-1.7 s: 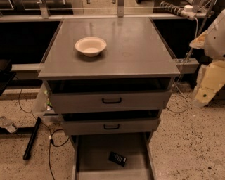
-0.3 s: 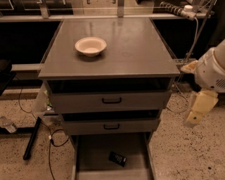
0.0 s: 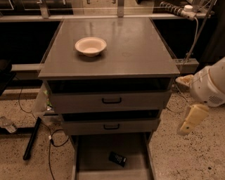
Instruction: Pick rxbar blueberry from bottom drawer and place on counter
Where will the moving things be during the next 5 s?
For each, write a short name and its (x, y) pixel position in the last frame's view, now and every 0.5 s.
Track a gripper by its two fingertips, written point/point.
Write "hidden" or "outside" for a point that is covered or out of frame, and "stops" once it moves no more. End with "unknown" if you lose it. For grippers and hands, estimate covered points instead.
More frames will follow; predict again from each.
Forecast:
robot gripper: (176, 80)/(179, 134) (171, 91)/(171, 141) (167, 97)/(166, 144) (164, 101)/(162, 145) (160, 109)/(157, 149) (156, 116)/(153, 153) (153, 118)/(152, 156) (144, 128)/(144, 166) (139, 133)/(141, 169) (137, 135)/(138, 170) (134, 137)/(134, 170)

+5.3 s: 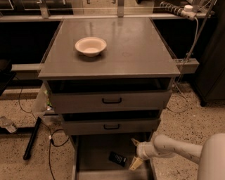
robot gripper: (132, 139)/(130, 169) (129, 143)/(126, 171) (126, 146)/(123, 173) (123, 148)/(120, 176) (121, 150)/(118, 178) (120, 149)/(116, 177) (121, 148)/(116, 176) (120, 149)/(116, 174) (119, 151)/(115, 171) (117, 153)/(115, 168) (116, 154)/(115, 164)

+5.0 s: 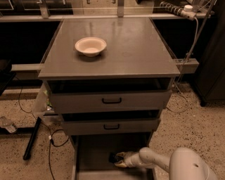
dark blue rxbar blueberry bar: (118, 160) (118, 160) (119, 161) (120, 160) (122, 157) (125, 149) (126, 146) (128, 147) (129, 139) (130, 127) (131, 115)
robot gripper: (116, 154)/(115, 164) (116, 154)/(115, 164) (117, 156)/(116, 166) (117, 154)/(116, 164) (120, 152)/(118, 163) (122, 143)/(122, 155) (124, 140)/(123, 152) (125, 141)/(125, 154) (126, 133)/(126, 147) (126, 120)/(127, 134) (126, 107)/(129, 122)

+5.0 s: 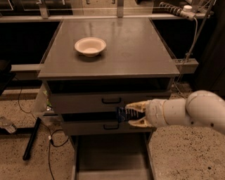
dark blue rxbar blueberry bar: (131, 115) (135, 105) (139, 96) (139, 81) (135, 71) (129, 62) (121, 60) (125, 45) (132, 41) (130, 49) (128, 56)
robot gripper: (126, 107)/(129, 122) (130, 97)/(132, 113) (134, 88)/(136, 104) (135, 71)/(137, 90) (131, 61)/(134, 79) (125, 53)/(129, 70) (116, 53)/(121, 66) (121, 37)/(124, 51) (129, 32)/(130, 47) (127, 40)/(128, 55) (125, 48)/(126, 62)

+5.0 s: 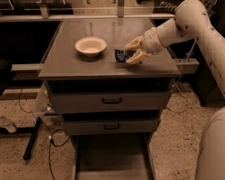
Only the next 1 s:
dark blue rxbar blueberry bar: (128, 56) (128, 58) (127, 63)
robot gripper: (125, 48)/(126, 62) (125, 48)/(127, 63) (125, 48)/(128, 66)

